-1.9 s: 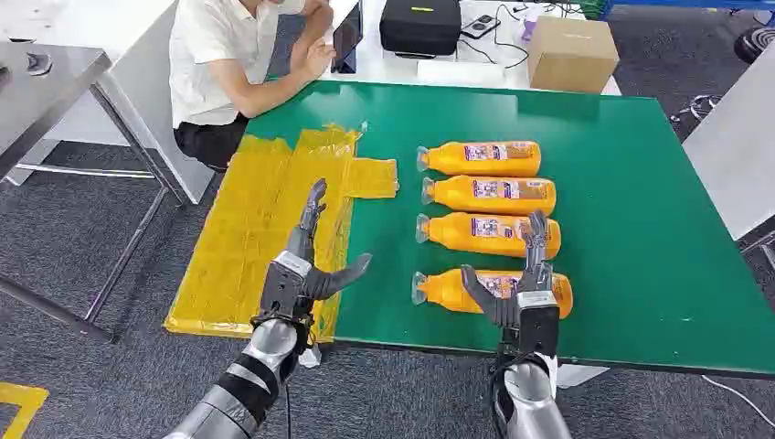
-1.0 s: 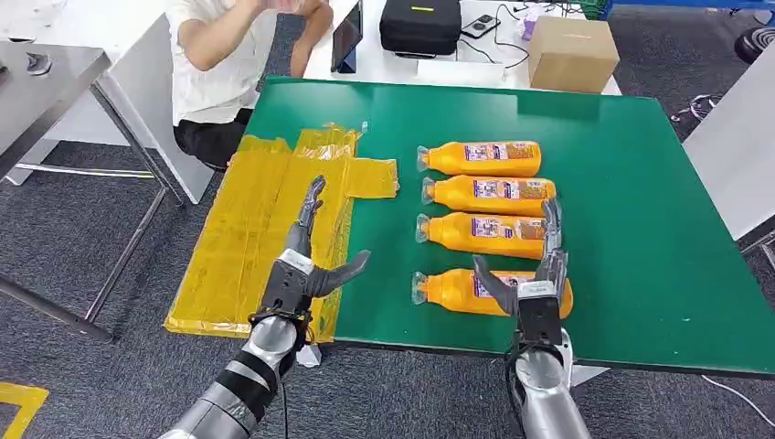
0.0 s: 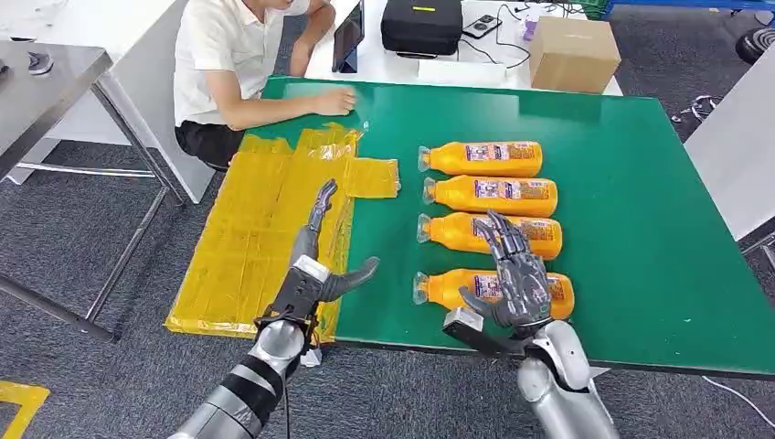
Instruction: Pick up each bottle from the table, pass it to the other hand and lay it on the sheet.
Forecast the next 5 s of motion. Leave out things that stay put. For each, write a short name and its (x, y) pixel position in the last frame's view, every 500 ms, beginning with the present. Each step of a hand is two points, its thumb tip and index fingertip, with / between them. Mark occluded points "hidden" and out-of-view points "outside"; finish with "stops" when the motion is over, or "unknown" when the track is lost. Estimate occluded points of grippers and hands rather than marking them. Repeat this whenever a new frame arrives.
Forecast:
orange detergent bottle: (496, 291) (496, 291) (496, 291) (496, 291) (496, 290) (492, 284) (481, 279) (441, 275) (455, 262) (438, 262) (412, 265)
left robot hand: (377, 260)/(333, 181) (386, 261)/(344, 182) (392, 263)/(352, 183) (404, 266)/(365, 185) (413, 267)/(376, 185) (423, 264)/(389, 179) (427, 268)/(392, 178) (387, 246)/(323, 164) (386, 332)/(350, 227) (385, 341)/(350, 248) (383, 331)/(344, 257)
right robot hand: (464, 291)/(478, 221) (477, 308)/(482, 232) (490, 315)/(494, 244) (509, 318)/(513, 256) (518, 318)/(525, 266) (510, 309)/(513, 262) (499, 303)/(503, 260) (466, 318)/(470, 264) (471, 317)/(490, 261) (456, 319)/(475, 260) (435, 322)/(452, 260)

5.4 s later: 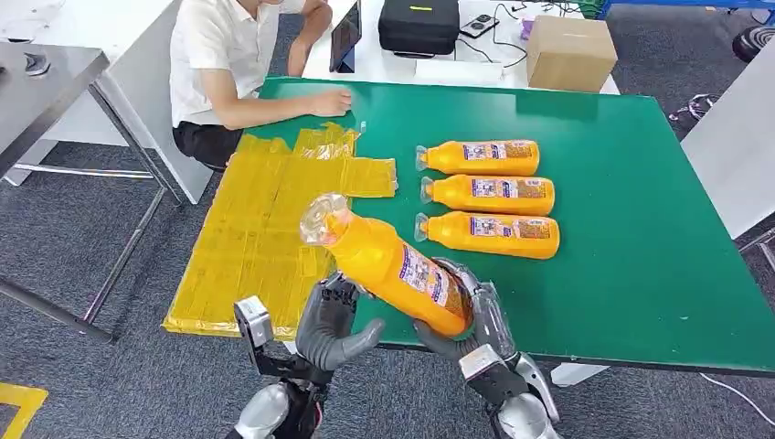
orange detergent bottle: (392, 268) (379, 267) (373, 264) (374, 268) (378, 268) (376, 268) (370, 273) (359, 279) (346, 286) (338, 290) (307, 269)
left robot hand: (381, 323)/(339, 264) (369, 301)/(320, 249) (362, 297)/(315, 245) (358, 298)/(316, 246) (348, 288)/(311, 242) (345, 294)/(312, 248) (349, 316)/(319, 263) (352, 320)/(334, 256) (355, 319)/(351, 245) (356, 319)/(350, 251) (323, 281)/(309, 238)
right robot hand: (418, 325)/(434, 260) (406, 324)/(422, 258) (402, 321)/(418, 255) (401, 325)/(417, 260) (402, 325)/(419, 261) (401, 325)/(419, 262) (398, 329)/(414, 265) (388, 335)/(403, 271) (376, 342)/(391, 277) (369, 346)/(383, 282) (368, 354)/(388, 271)

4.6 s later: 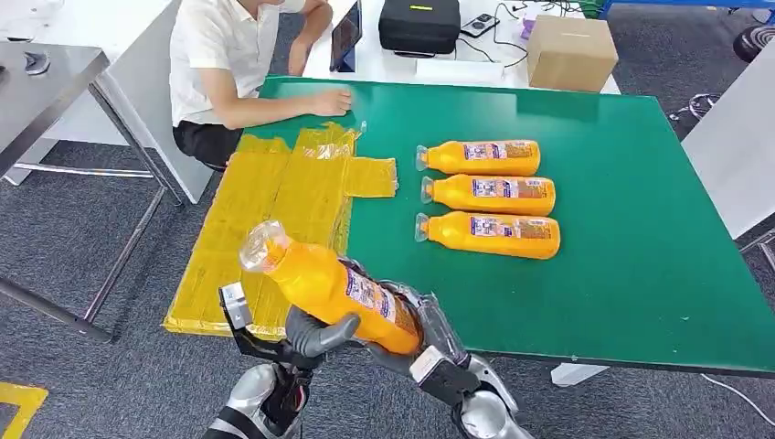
orange detergent bottle: (338, 290) (299, 264) (278, 237) (281, 232) (292, 240) (296, 248) (295, 255) stops
orange detergent bottle: (490, 234) (490, 234) (490, 234) (490, 234) (490, 234) (490, 234) (490, 234) (490, 234) (490, 234) (490, 234) (491, 251)
left robot hand: (356, 319)/(344, 258) (315, 271)/(300, 232) (306, 244)/(259, 215) (311, 245)/(262, 213) (310, 258)/(294, 218) (308, 270)/(308, 220) (305, 280)/(310, 222) (305, 287)/(312, 222) (355, 275)/(341, 194) (372, 255)/(341, 169) (397, 264)/(355, 174)
right robot hand: (369, 346)/(383, 283) (368, 356)/(390, 269) (408, 332)/(448, 246) (447, 307)/(487, 231) (468, 298)/(491, 223) (464, 295)/(492, 221) (444, 295)/(491, 224) (429, 293)/(492, 226) (435, 295)/(501, 229) (442, 300)/(471, 227) (450, 294)/(481, 229)
human hand on the right: (346, 90)/(352, 98) (346, 90)/(352, 98) (346, 90)/(352, 98) (343, 90)/(350, 97) (339, 89)/(347, 95) (337, 89)/(346, 96) (337, 91)/(347, 99) (338, 92)/(348, 101) (338, 90)/(348, 98) (436, 173)/(442, 189) (434, 209)/(439, 226)
human hand on the left: (297, 67)/(292, 78) (297, 67)/(292, 78) (291, 65)/(285, 75) (260, 86)/(256, 97) (214, 122)/(215, 136) (200, 137)/(202, 152) (207, 139)/(207, 153) (214, 141)/(212, 154) (212, 142)/(209, 156) (205, 132)/(197, 149) (207, 139)/(202, 155)

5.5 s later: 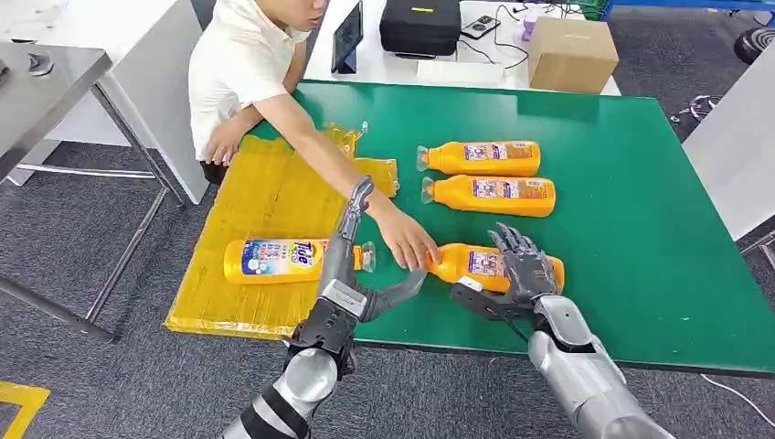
orange detergent bottle: (294, 261) (294, 261) (295, 245) (325, 135) (323, 126) stops
orange detergent bottle: (492, 268) (490, 266) (494, 263) (495, 263) (460, 252) (460, 239) (425, 252) (389, 266) (361, 276) (337, 261) (298, 242)
left robot hand: (423, 273)/(368, 179) (423, 274)/(371, 182) (421, 278)/(371, 182) (419, 272)/(364, 177) (400, 287)/(361, 211) (390, 326)/(361, 251) (388, 313)/(361, 244) (386, 299)/(362, 236) (384, 289)/(366, 238) (354, 259)/(335, 232) (329, 244)/(274, 225)
right robot hand: (458, 289)/(490, 230) (472, 285)/(512, 230) (487, 287)/(523, 244) (501, 289)/(526, 245) (477, 300)/(492, 247) (467, 287)/(493, 238) (436, 304)/(460, 250) (405, 320)/(426, 263) (380, 334)/(401, 274) (375, 327)/(403, 247) (430, 320)/(460, 238)
human hand on the right: (432, 245)/(436, 262) (386, 236)/(383, 260) (326, 239)/(314, 263) (352, 124)/(339, 142) (371, 165)/(373, 173) (374, 165)/(377, 173) (324, 162)/(326, 172) (275, 160)/(275, 170) (235, 158)/(234, 169) (230, 155)/(230, 166) (222, 82)/(226, 90)
human hand on the left: (209, 146)/(207, 161) (214, 152)/(212, 166) (220, 146)/(218, 161) (216, 155)/(216, 170) (212, 153)/(211, 167) (214, 153)/(214, 167) (218, 147)/(220, 162) (222, 142)/(225, 157) (225, 137)/(229, 153) (222, 143)/(224, 160) (212, 143)/(213, 158)

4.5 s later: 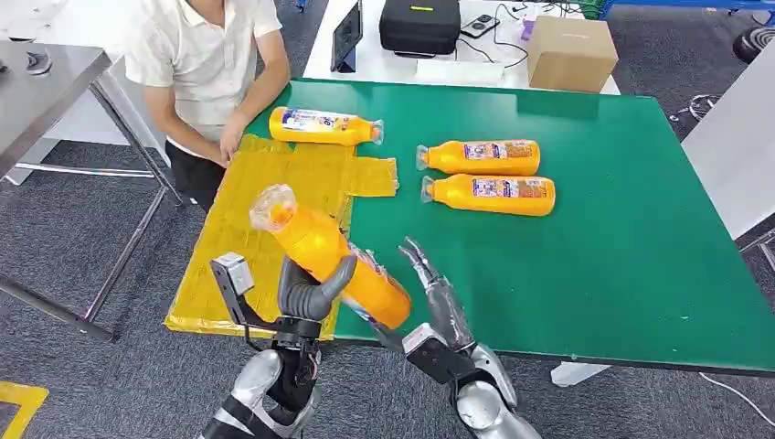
orange detergent bottle: (335, 260) (295, 240) (305, 239) (303, 258) (303, 266) (303, 268) (303, 268) (303, 257) (303, 217) (304, 176) (304, 147)
orange detergent bottle: (490, 194) (490, 194) (490, 194) (490, 194) (490, 194) (493, 217) (497, 252) (500, 277) stops
left robot hand: (352, 257)/(333, 232) (328, 243)/(270, 224) (308, 271)/(311, 208) (322, 283)/(332, 233) (328, 296)/(344, 238) (347, 292)/(358, 220) (372, 278)/(374, 192) (397, 271)/(388, 173) (417, 283)/(399, 177) (438, 295)/(410, 181) (452, 303)/(417, 185)
right robot hand: (374, 326)/(403, 245) (434, 320)/(464, 237) (449, 312)/(490, 230) (458, 288)/(512, 218) (454, 283)/(502, 216) (452, 288)/(493, 221) (453, 295)/(487, 228) (456, 301)/(486, 235) (465, 302)/(499, 238) (474, 303)/(512, 241) (483, 303)/(525, 244)
human hand on the right: (230, 155)/(230, 166) (222, 77)/(226, 85) (341, 140)/(344, 149) (364, 151)/(366, 159) (365, 150)/(368, 159) (387, 179)/(388, 190) (418, 222)/(419, 237) (433, 248)/(433, 266) (404, 229)/(406, 242) (376, 209)/(379, 219) (355, 195)/(358, 203)
human hand on the left: (222, 143)/(224, 160) (211, 143)/(212, 158) (209, 144)/(210, 159) (212, 138)/(215, 150) (223, 133)/(223, 146) (228, 129)/(225, 143) (228, 126)/(224, 141) (228, 125)/(224, 140) (228, 128)/(226, 144) (228, 131)/(227, 147) (228, 134)/(228, 150)

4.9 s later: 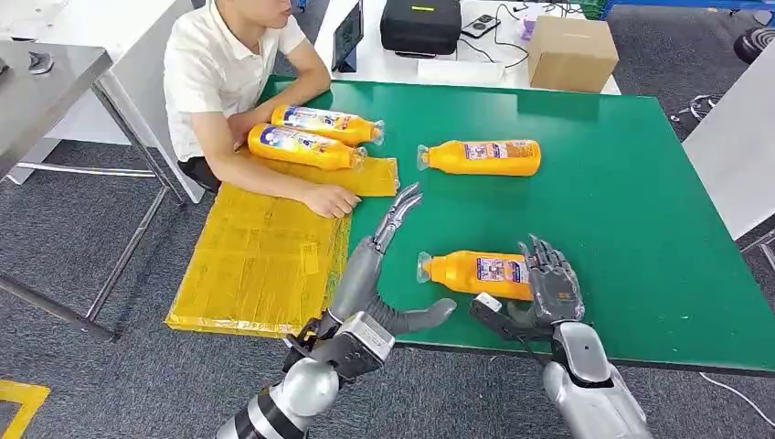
orange detergent bottle: (498, 275) (498, 275) (497, 271) (491, 258) (470, 246) (453, 243) (423, 247) (354, 271) (345, 271) (335, 272) (284, 256)
left robot hand: (453, 303)/(418, 184) (451, 302)/(416, 186) (450, 300)/(415, 185) (451, 296)/(415, 181) (441, 291)/(396, 182) (422, 324)/(382, 220) (405, 343)/(365, 251) (396, 311)/(344, 248) (385, 308)/(348, 246) (374, 306)/(352, 244) (331, 281)/(302, 230)
right robot hand: (481, 303)/(522, 244) (490, 302)/(532, 246) (498, 299)/(539, 247) (496, 291)/(533, 245) (489, 293)/(510, 250) (467, 299)/(492, 252) (435, 311)/(461, 256) (379, 340)/(396, 268) (373, 339)/(389, 271) (367, 337)/(383, 273) (420, 326)/(448, 262)
human hand on the right: (355, 195)/(358, 203) (355, 195)/(358, 203) (354, 195)/(358, 203) (352, 195)/(356, 203) (351, 195)/(355, 203) (352, 194)/(355, 201) (352, 193)/(356, 200) (352, 193)/(356, 200) (352, 193)/(356, 200) (352, 193)/(356, 200) (400, 161)/(409, 167)

